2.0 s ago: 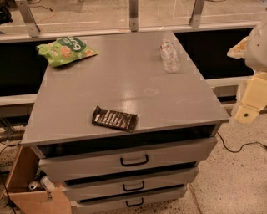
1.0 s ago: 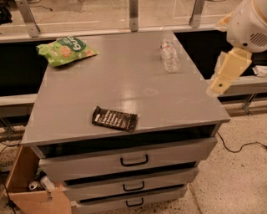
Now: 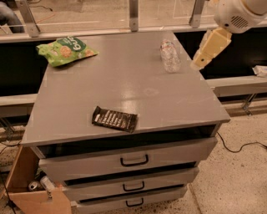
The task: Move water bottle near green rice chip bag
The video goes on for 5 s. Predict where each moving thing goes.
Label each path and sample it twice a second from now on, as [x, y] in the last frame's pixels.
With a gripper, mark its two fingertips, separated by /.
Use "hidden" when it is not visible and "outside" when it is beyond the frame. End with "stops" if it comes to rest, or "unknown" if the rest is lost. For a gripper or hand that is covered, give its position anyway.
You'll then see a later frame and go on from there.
clear plastic water bottle: [170, 56] [170, 56] [170, 56] [170, 56] [170, 56] [170, 56] [170, 56] [170, 52] [167, 45] [169, 35] [162, 34]
robot gripper with yellow fingers: [194, 67]/[209, 3] [188, 54]/[206, 8] [184, 48]/[202, 13] [172, 49]/[193, 21] [163, 52]/[185, 27] [157, 57]/[178, 33] [156, 61]/[174, 40] [162, 60]/[173, 47] [163, 53]/[171, 41] [166, 45]/[173, 32] [160, 44]/[167, 31]

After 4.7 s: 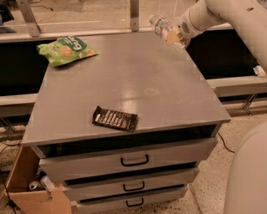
clear plastic water bottle: [170, 32] [157, 35] [145, 38] [129, 44] [112, 51] [98, 57] [87, 62] [78, 67] stops
robot gripper with yellow fingers: [167, 42]/[174, 29] [157, 45]/[164, 32] [147, 48]/[154, 35] [131, 54]/[137, 41] [116, 61]/[121, 47] [102, 67]/[106, 53] [92, 71]/[96, 58] [84, 75]/[88, 62] [82, 79]/[86, 60] [81, 83]/[86, 55] [80, 86]/[86, 51]

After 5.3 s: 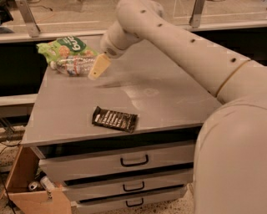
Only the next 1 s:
robot gripper with yellow fingers: [91, 78]/[94, 45] [111, 56]/[123, 29] [131, 40]/[146, 18]

